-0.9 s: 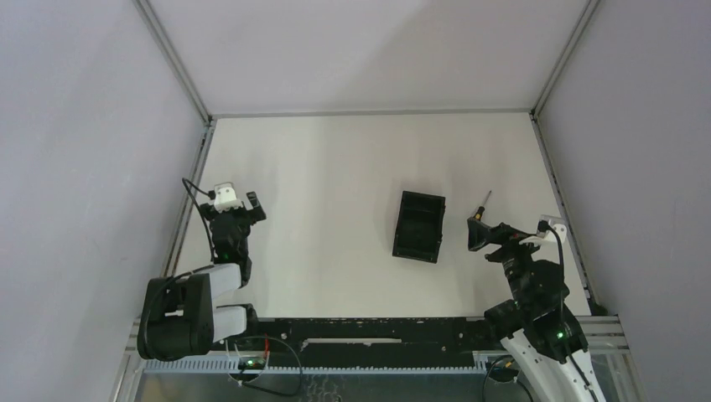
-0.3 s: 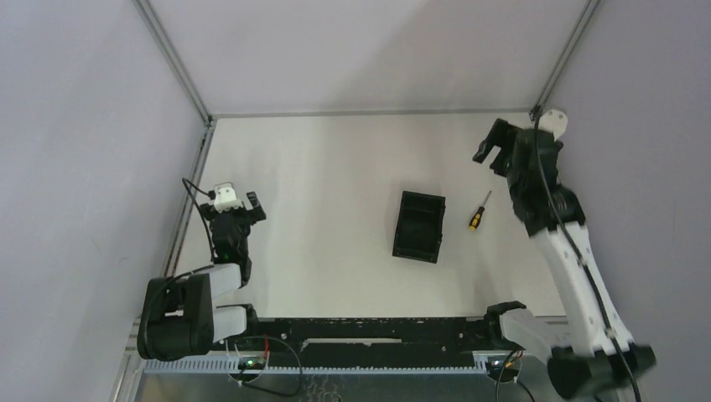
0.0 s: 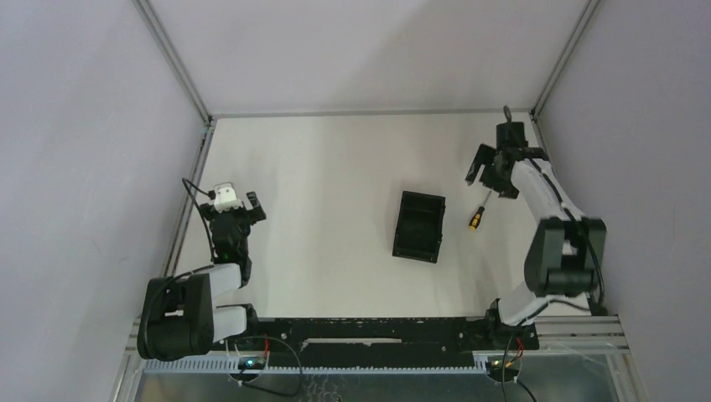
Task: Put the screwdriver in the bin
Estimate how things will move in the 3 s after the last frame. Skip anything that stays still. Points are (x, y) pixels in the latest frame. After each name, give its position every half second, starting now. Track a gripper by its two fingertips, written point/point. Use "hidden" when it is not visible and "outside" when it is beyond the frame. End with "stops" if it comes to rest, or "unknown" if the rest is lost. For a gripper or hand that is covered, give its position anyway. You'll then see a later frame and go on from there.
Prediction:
yellow and black screwdriver: (480, 211) (480, 211) (480, 201) (478, 194) (427, 219) (421, 229) (417, 232)
right gripper: (468, 182)/(494, 193) (467, 209)/(486, 214) (476, 198)/(484, 201) (474, 191)/(481, 192) (424, 216)/(430, 215) (416, 225)/(422, 223) (411, 216)/(435, 213)

